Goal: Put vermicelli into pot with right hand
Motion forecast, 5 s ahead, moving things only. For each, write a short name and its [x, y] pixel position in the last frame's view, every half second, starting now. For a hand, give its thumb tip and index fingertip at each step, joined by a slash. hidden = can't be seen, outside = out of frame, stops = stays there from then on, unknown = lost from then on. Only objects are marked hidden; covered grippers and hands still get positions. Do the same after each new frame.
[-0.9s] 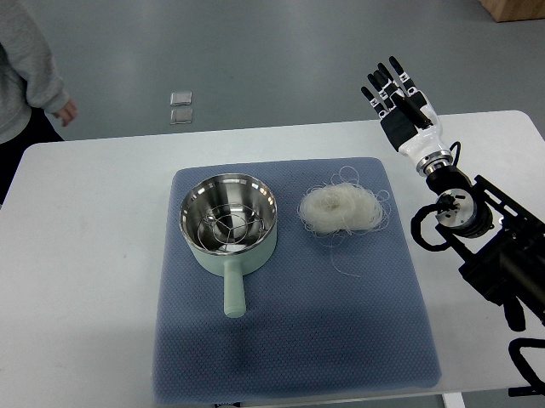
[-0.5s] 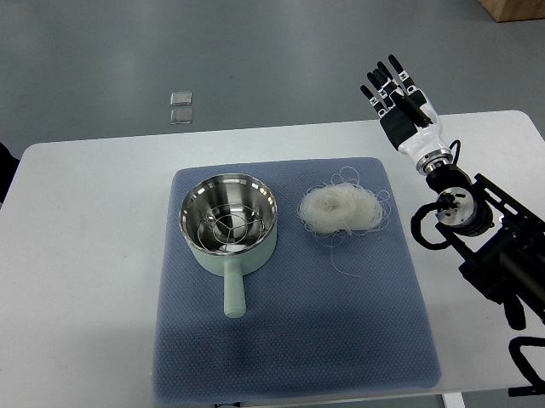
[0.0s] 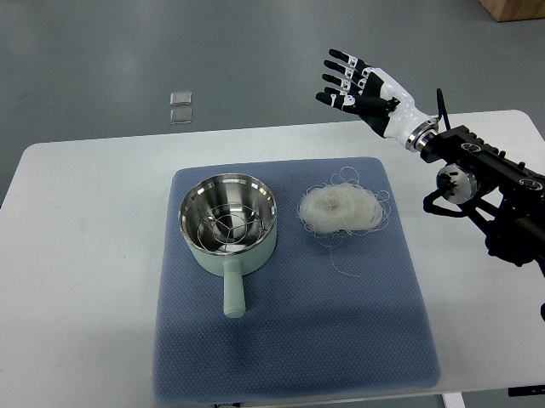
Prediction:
white vermicelli bundle: [342, 209] [342, 209] [342, 209] [342, 209] [342, 209] [344, 183] [353, 108] [301, 91] [210, 164] [209, 199] [227, 212]
right robot hand: [345, 101]/[330, 52] [371, 173]/[333, 129] [370, 198]/[332, 157] [366, 219]/[328, 179] [356, 226]/[326, 188] [356, 195]/[336, 159] [369, 119]/[350, 75] [321, 102]/[295, 52] [229, 171]/[198, 128] [228, 203]/[196, 166] [244, 216]/[198, 178]

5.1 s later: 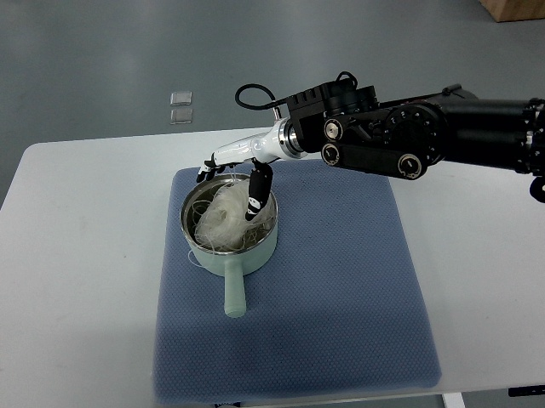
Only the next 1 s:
right robot hand: [248, 218]/[198, 180] [255, 115]/[225, 53] [348, 89]/[331, 38]

